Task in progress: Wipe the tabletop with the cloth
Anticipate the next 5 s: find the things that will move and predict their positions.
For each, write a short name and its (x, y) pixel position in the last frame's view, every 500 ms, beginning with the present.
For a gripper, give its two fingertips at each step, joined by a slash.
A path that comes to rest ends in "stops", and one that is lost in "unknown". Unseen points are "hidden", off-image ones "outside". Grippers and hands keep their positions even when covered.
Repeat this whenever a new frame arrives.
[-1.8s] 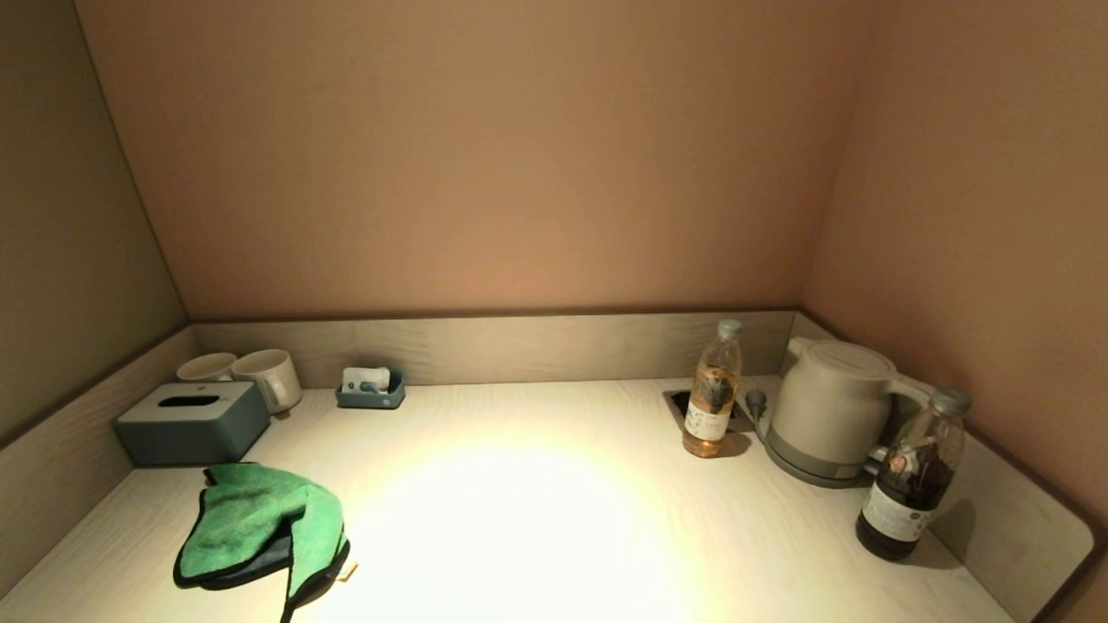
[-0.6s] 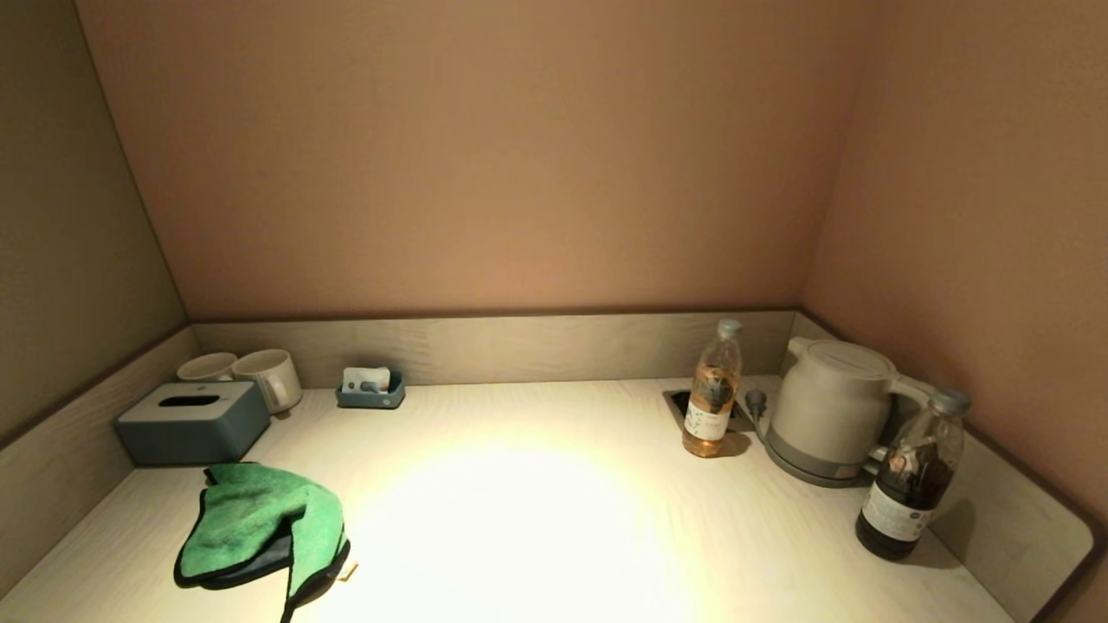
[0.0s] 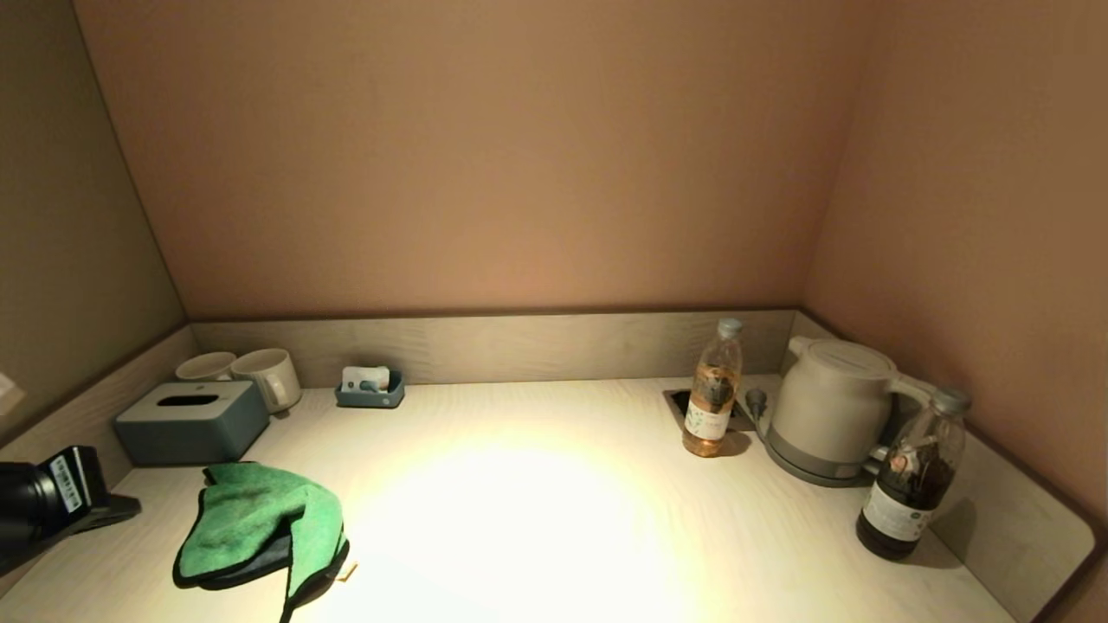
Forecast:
robot's left gripper: (148, 482)/(151, 480) (233, 496)/(236, 495) (254, 492)/(256, 491) (258, 494)/(277, 487) (245, 494)/(302, 472) (260, 494)/(328, 469) (267, 493)/(340, 469) (265, 507)/(341, 483) (262, 515)/(339, 492) (274, 513)/(323, 499) (297, 505)/(300, 504)

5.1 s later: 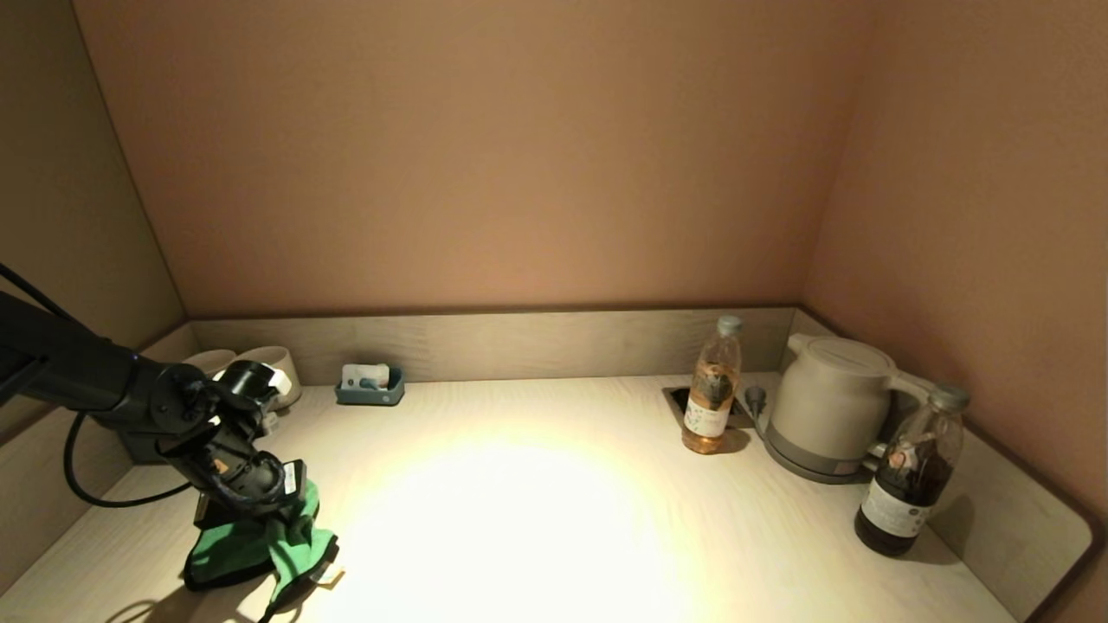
green cloth: (261, 540) (273, 526) (301, 488) (376, 430) (445, 432) (482, 474) (494, 511) (483, 550) (483, 553) (512, 530) (528, 534)
robot's left gripper: (296, 505)/(300, 504) (293, 491)/(297, 490) (323, 412)/(327, 412) (374, 331)/(378, 330) (443, 346)/(447, 346) (488, 398)/(492, 398) (497, 461)/(501, 462) (475, 538)/(479, 539) (474, 544)/(477, 545) (506, 512)/(510, 513) (535, 519)/(538, 520)

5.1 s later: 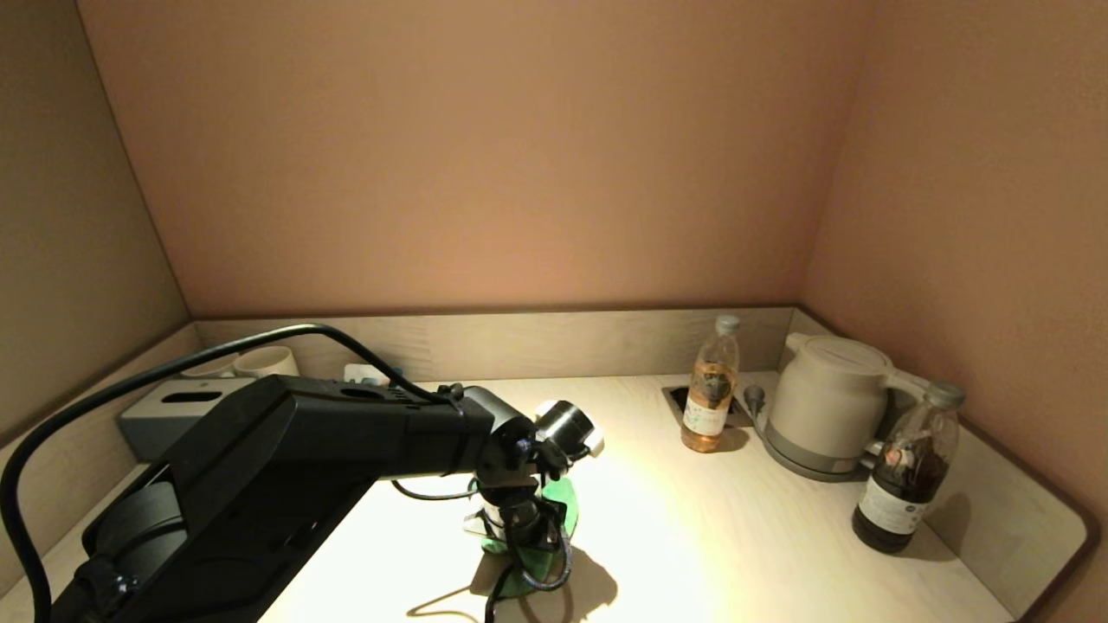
green cloth: (530, 535) (516, 565) (493, 557) (483, 533) (503, 524) (505, 550) (491, 563) (436, 539) (464, 505) (528, 529) (556, 581)
robot's left gripper: (534, 526)/(537, 526) (501, 568)/(505, 568) (484, 540)/(488, 540) (478, 502)/(481, 502) (515, 515)/(518, 516) (524, 563)/(527, 564) (454, 555)/(458, 555) (426, 506)/(430, 506) (471, 482)/(474, 482) (537, 511)/(540, 511) (550, 544)/(554, 545)

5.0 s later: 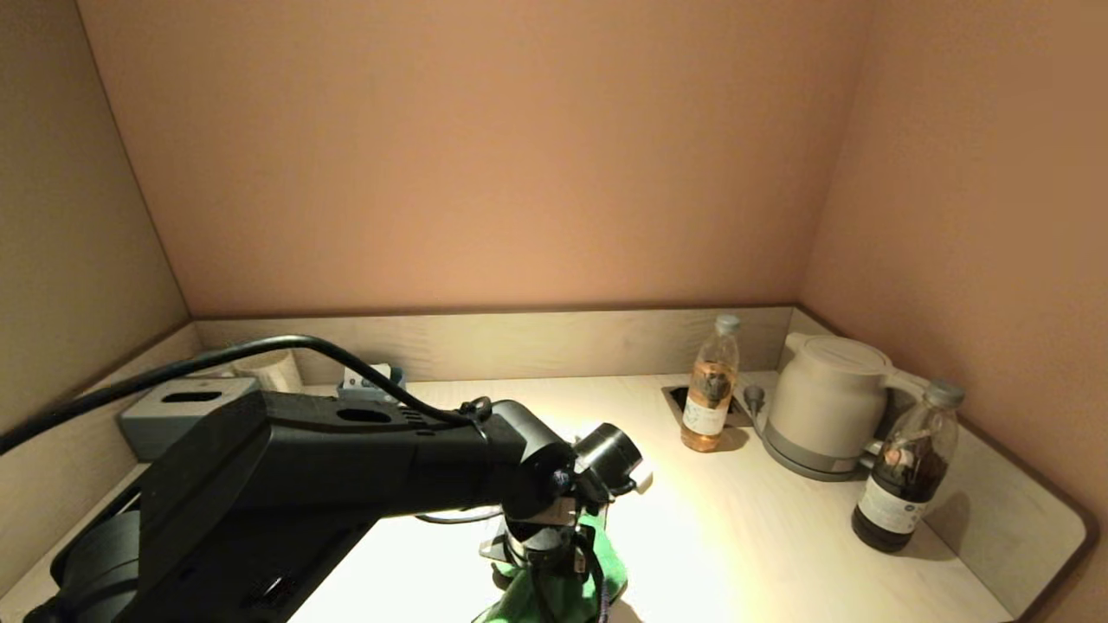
green cloth: (556, 581) (476, 563) (388, 544) (352, 510) (324, 457) (285, 454) (135, 455) (92, 475) (107, 490) (116, 503) (119, 517)
robot's left gripper: (550, 544)/(554, 545) (432, 544)/(436, 545) (356, 517)/(360, 517) (335, 437)/(340, 436) (327, 375)/(332, 374) (293, 368)/(298, 366) (116, 357)/(122, 355) (56, 388)/(62, 386) (88, 418)/(93, 416) (109, 434)/(114, 433) (92, 440)/(130, 425)

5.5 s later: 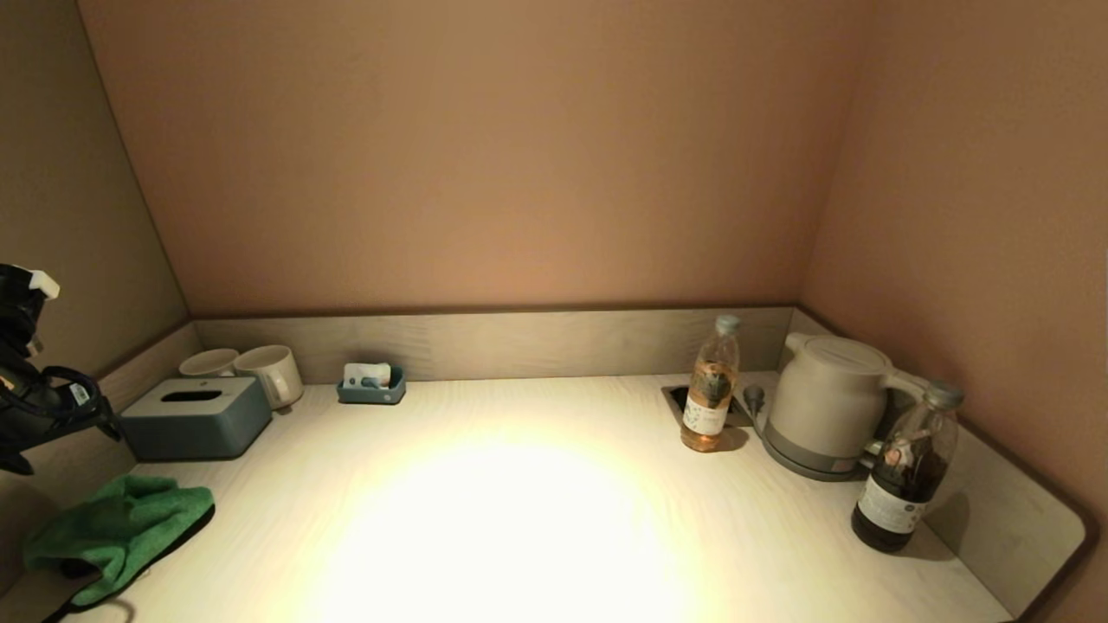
robot's left gripper: (55, 447)/(137, 415) (66, 409)/(142, 371) (45, 319)/(49, 317) outside outside outside outside stops

